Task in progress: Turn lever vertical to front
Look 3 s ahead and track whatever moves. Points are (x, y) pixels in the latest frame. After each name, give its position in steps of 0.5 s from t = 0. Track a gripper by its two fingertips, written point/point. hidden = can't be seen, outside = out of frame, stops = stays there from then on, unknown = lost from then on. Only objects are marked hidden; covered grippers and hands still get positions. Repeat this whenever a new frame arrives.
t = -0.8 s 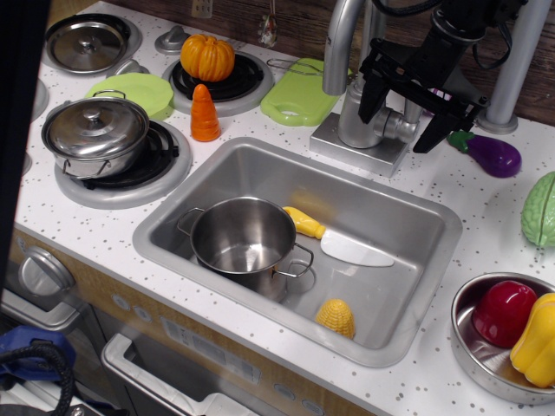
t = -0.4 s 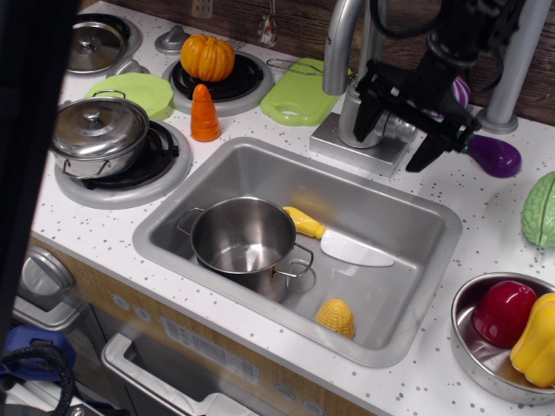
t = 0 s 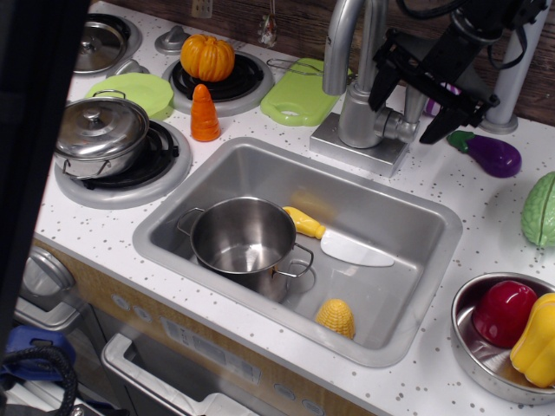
gray faucet lever: (412, 107) (412, 107) (412, 108) (411, 110) (410, 113) (400, 137) (395, 148)
black robot gripper: (375, 109)/(426, 142) (383, 86)/(434, 117) (388, 88)/(433, 112) (393, 96)/(430, 112) (395, 105)/(427, 115) (377, 147)/(407, 159) (370, 171)/(399, 183)

